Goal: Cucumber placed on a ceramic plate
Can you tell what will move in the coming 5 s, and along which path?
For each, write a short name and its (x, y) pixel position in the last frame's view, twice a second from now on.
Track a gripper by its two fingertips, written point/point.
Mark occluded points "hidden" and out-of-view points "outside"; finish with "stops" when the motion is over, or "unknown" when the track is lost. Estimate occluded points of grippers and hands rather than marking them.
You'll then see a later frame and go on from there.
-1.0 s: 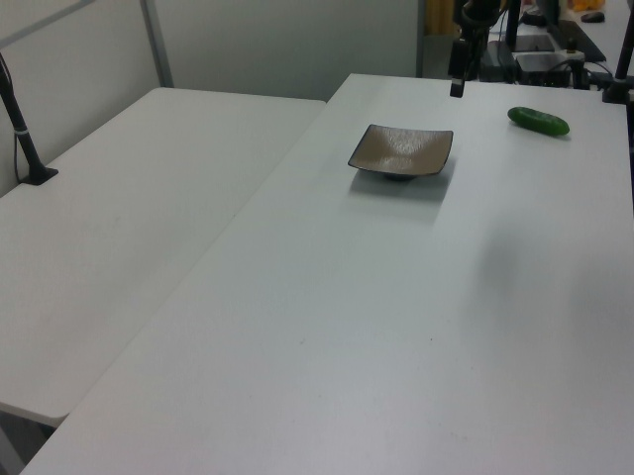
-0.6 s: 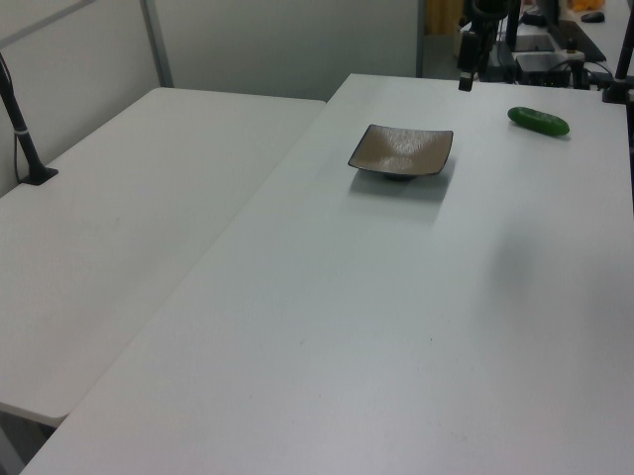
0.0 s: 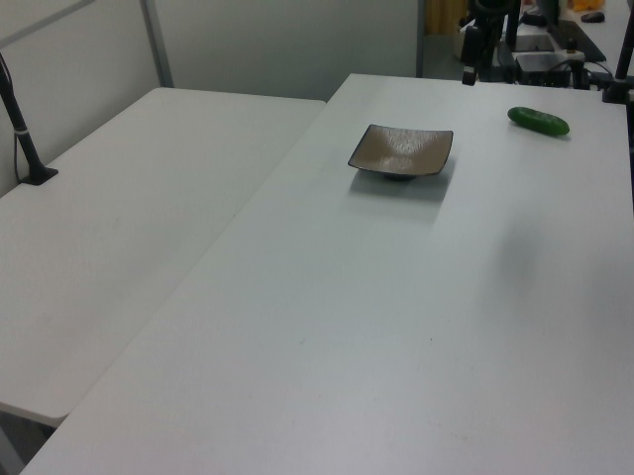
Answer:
green cucumber: (538, 121) (538, 121) (538, 121) (538, 121) (538, 121) (532, 113) (523, 101) (448, 86) (406, 123) (411, 150) (399, 157)
gripper: (483, 76)/(468, 93) (522, 45)/(505, 61) (557, 41)/(537, 57) (558, 78)/(537, 93) (542, 115)/(521, 130) (534, 122)/(525, 129) (521, 103)/(511, 110) (440, 84)/(429, 89) (397, 129)/(387, 135) (404, 135)/(382, 149) (410, 124)/(385, 136)

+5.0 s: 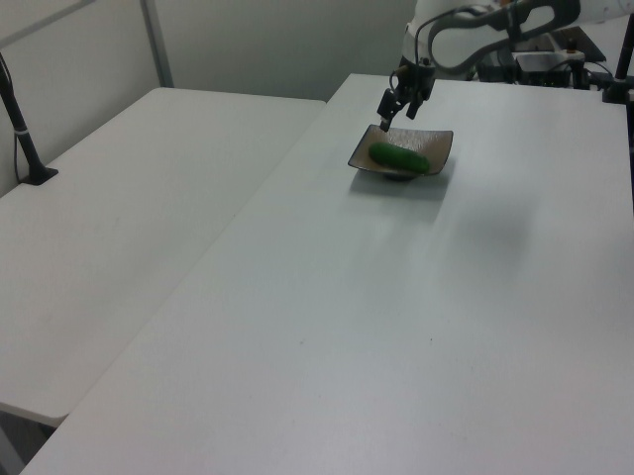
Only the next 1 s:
gripper: (407, 125)/(383, 137) (449, 98)/(425, 112) (471, 94)/(453, 112)

